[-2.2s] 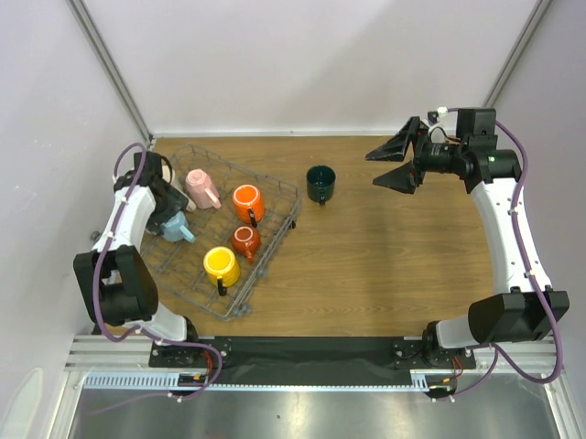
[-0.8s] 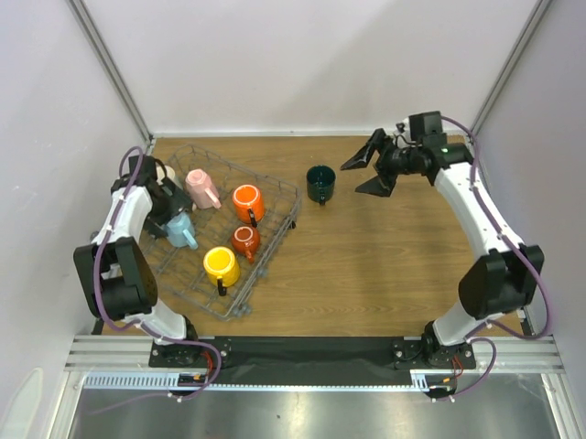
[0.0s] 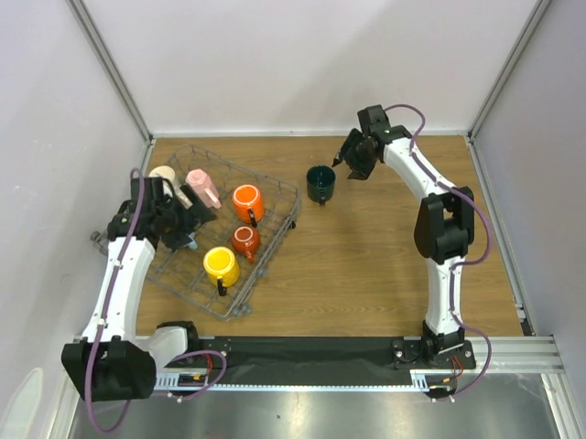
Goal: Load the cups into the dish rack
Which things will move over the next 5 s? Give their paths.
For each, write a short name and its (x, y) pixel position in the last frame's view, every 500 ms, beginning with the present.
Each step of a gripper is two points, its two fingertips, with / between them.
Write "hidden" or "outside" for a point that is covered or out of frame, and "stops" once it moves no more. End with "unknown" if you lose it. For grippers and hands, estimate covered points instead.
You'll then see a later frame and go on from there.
dark green mug: (320, 183) (320, 183) (323, 176) (341, 154) (326, 149) (321, 146) (320, 145) (316, 149) (313, 151) (312, 154) (305, 158)
robot's left gripper: (192, 238)/(216, 217) (213, 221)/(235, 204) (233, 202)/(250, 190) (281, 170)/(286, 165) (300, 154)/(300, 153) (301, 152)/(303, 151) (300, 149)/(303, 149) (305, 149)/(306, 150) (306, 154)/(306, 153) (308, 158)/(308, 155) (308, 165)/(311, 157)
robot's right gripper: (334, 166)/(348, 177) (325, 182)/(335, 188) (334, 188)/(334, 188) (349, 158)/(349, 158) (333, 158)/(333, 158) (329, 158)/(329, 158) (327, 155)/(327, 155) (321, 161)/(321, 161) (318, 160)/(318, 160) (318, 164)/(318, 165) (322, 156)/(326, 169)

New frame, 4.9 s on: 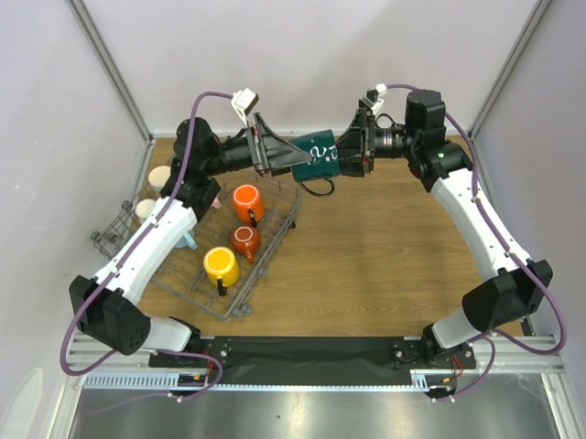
dark green mug: (314, 157) (266, 163) (197, 200) (156, 228) (148, 234) (148, 243) (149, 249) (151, 253) stops
robot's left gripper: (309, 163)/(311, 156) (268, 171)/(279, 155) (173, 221)/(193, 196) (136, 243)/(163, 221) (132, 246)/(158, 225) (133, 255)/(156, 233) (138, 263)/(160, 242) (139, 263)/(161, 241) (138, 266)/(159, 245) (137, 267)/(161, 245) (133, 264)/(158, 243)
robot's right gripper: (320, 158)/(323, 168) (347, 165)/(359, 181) (351, 222)/(368, 234) (332, 230)/(351, 235) (326, 235)/(345, 238) (330, 231)/(350, 234) (332, 226)/(351, 229) (335, 224)/(354, 227) (336, 215)/(355, 219) (339, 211)/(358, 216) (339, 209)/(358, 215)

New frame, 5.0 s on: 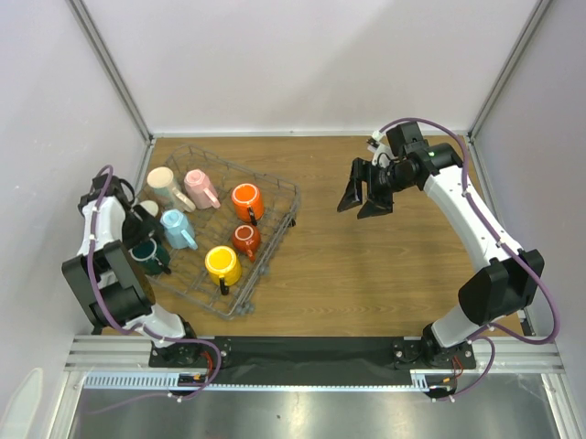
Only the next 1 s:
robot's left gripper: (134, 264)/(159, 243) (136, 249)/(160, 224) (214, 205)/(239, 189)
robot's right gripper: (339, 209)/(358, 215) (341, 206)/(359, 213) (350, 218)/(369, 227)

